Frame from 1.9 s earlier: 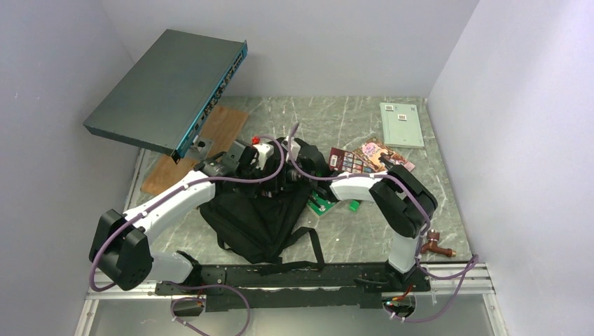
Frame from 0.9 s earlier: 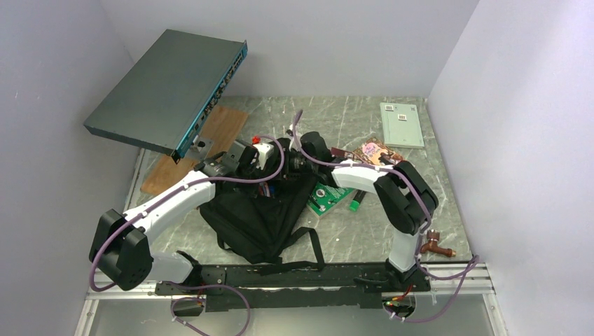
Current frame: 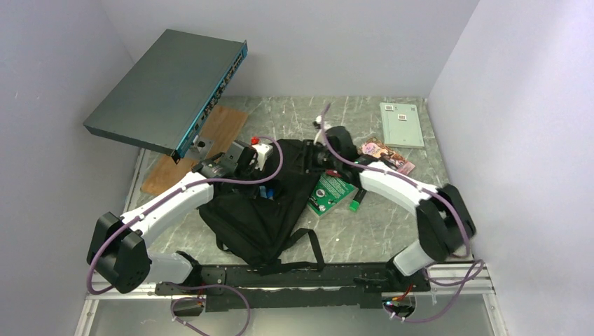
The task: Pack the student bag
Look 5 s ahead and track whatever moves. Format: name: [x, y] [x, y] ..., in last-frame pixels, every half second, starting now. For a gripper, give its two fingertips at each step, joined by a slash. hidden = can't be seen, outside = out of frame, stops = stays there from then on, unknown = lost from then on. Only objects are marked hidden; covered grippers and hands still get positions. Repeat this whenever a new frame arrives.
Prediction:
black highlighter with green cap: [357, 200] [357, 200] [357, 200] [353, 198] [327, 191] [301, 183] [278, 195] [271, 197] [266, 191] stops
right gripper: [302, 151]/[303, 172] [349, 192]/[361, 204] [351, 200]/[362, 208] [348, 199]/[355, 204] [325, 187]/[330, 193] [302, 176]/[305, 181] [279, 188]/[283, 192] [270, 191]/[275, 195] [266, 185]/[271, 189] [271, 181]/[275, 188] [280, 177]/[284, 189]

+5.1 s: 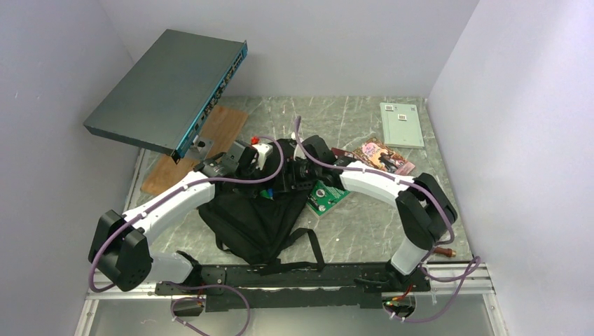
left gripper: [255, 190]/[258, 188] [255, 190]/[258, 188] [255, 190]/[258, 188] [255, 190]/[258, 188] [263, 200]/[268, 194] [274, 213]/[281, 200] [284, 223]/[293, 207] [291, 218]/[298, 208] [295, 210]/[300, 203] [289, 197]/[293, 193] [274, 183]/[278, 181]
right gripper: [283, 175]/[286, 189] [281, 206]/[283, 216] [279, 204]/[281, 212] [276, 202]/[278, 208] [284, 201]/[286, 206] [296, 200]/[298, 204] [305, 199]/[307, 204] [306, 201]/[308, 205] [308, 201]/[310, 206] [309, 203]/[311, 208] [310, 207]/[312, 211]

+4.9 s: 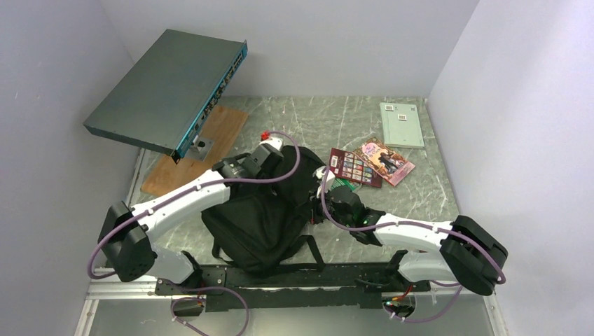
black backpack: [264, 207] [266, 210] [266, 210] [267, 211] [270, 215] [260, 205] [258, 202] [262, 202] [266, 201] [269, 198] [281, 195]
left gripper: [276, 184]/[279, 181] [262, 180]/[266, 178] [259, 186]/[263, 184] [257, 186]/[260, 184] [253, 186]/[257, 184] [241, 178]/[246, 176] [235, 198]/[246, 197] [233, 210]/[254, 209] [232, 215]/[262, 216] [243, 203]/[268, 204] [269, 226]/[288, 225]
right gripper: [310, 206]/[312, 211] [314, 211]/[316, 215] [292, 192]/[294, 201] [286, 193]/[288, 199] [295, 197]/[297, 201] [284, 185]/[286, 189] [287, 173]/[289, 183] [299, 167]/[301, 177] [312, 163]/[315, 168] [323, 167]/[325, 171] [335, 173]/[337, 176]

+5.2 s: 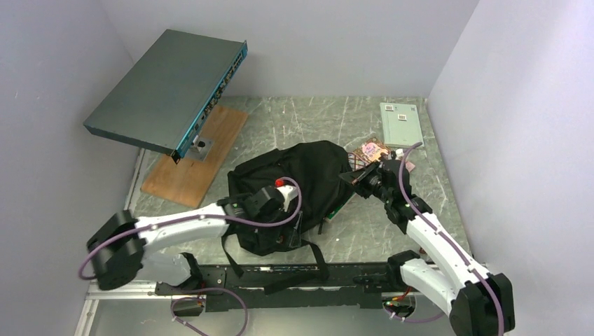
black backpack: [288, 193] [288, 189] [287, 185] [287, 181] [287, 177] [287, 173] [287, 171] [287, 171] [288, 172] stops
left gripper: [282, 246]/[301, 244] [274, 242]/[285, 236] [266, 238]/[269, 228] [258, 233]/[254, 219] [251, 229]/[238, 211] [243, 225]/[222, 203] [238, 225]/[212, 202] [237, 229]/[210, 207] [248, 228]/[233, 205] [254, 226]/[263, 215] [250, 216]/[258, 209]
right gripper: [341, 174]/[343, 177] [323, 183]/[324, 186] [305, 191]/[306, 195] [287, 199]/[288, 204] [268, 208]/[270, 213] [250, 216]/[252, 222] [241, 221]/[243, 227] [242, 223]/[243, 230] [262, 226]/[264, 232] [280, 225]/[284, 229] [296, 223]/[300, 225]

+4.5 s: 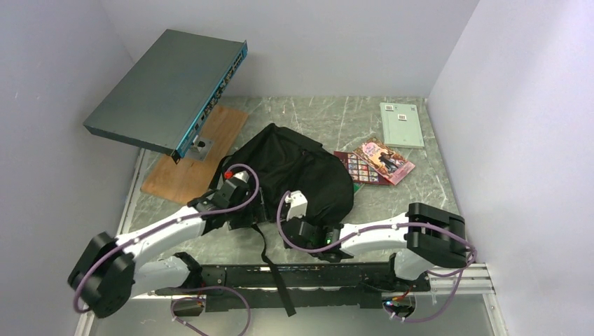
left gripper: [254, 226]/[265, 215] [250, 216]/[257, 209] [245, 206]/[249, 202] [263, 207]/[263, 200] [286, 210]/[281, 199] [293, 216]/[291, 204] [293, 225]/[296, 213] [297, 227]/[303, 216] [305, 224]/[310, 216] [305, 223]/[308, 218] [275, 228]/[277, 225]
right gripper: [281, 225]/[286, 228] [297, 222]/[301, 225] [312, 220]/[316, 221] [312, 220]/[316, 221] [310, 220]/[314, 221] [313, 219]/[316, 220] [319, 217]/[322, 219] [322, 216]/[324, 219] [322, 216]/[325, 219] [329, 215]/[331, 218] [345, 208]/[347, 211]

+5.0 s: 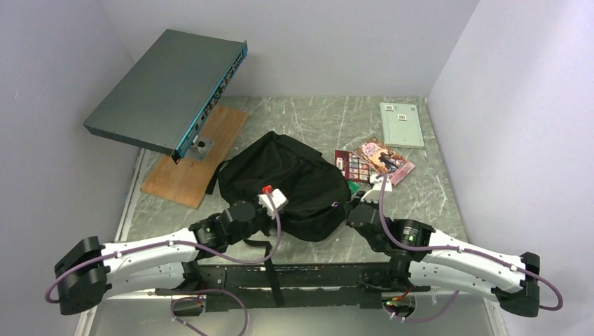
black backpack: [284, 186] [275, 192] [275, 192] [275, 192] [273, 197] [270, 203] [265, 205] stops
left gripper: [271, 229]/[274, 226] [261, 236]/[264, 232] [296, 228]/[307, 214] [317, 217]/[324, 206] [303, 220]/[308, 212] [288, 223]/[292, 218] [292, 222]/[296, 218] [297, 221]/[301, 216] stops
right gripper: [345, 207]/[347, 211] [346, 201]/[348, 204] [338, 200]/[340, 203] [339, 200]/[341, 203] [333, 187]/[335, 190] [327, 173]/[330, 176] [328, 151]/[328, 170] [379, 166]/[386, 189] [395, 175]/[401, 191] [393, 176]/[397, 185] [397, 175]/[398, 179]

